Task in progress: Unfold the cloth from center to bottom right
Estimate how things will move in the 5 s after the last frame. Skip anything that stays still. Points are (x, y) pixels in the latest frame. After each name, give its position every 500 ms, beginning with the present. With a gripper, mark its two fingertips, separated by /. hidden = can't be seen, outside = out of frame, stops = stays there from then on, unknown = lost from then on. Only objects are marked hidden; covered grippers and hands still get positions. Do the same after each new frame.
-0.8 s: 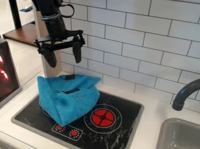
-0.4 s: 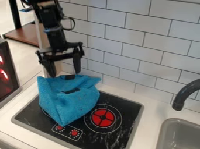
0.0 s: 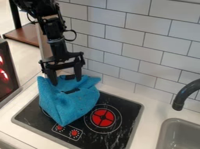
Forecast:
blue cloth: (67, 97) (67, 97) (67, 97) (67, 100) (65, 99) (66, 100) (70, 100) (76, 104) (78, 110) (79, 111) (79, 112)
black robot gripper: (55, 86)/(79, 81) (54, 91)/(77, 88) (53, 95)/(76, 93) (60, 98)/(72, 97) (62, 94)/(68, 93) (80, 93)/(85, 93) (100, 101)/(104, 101) (109, 120)/(113, 119) (110, 137)/(114, 137) (106, 129)/(120, 132) (101, 121)/(126, 128)

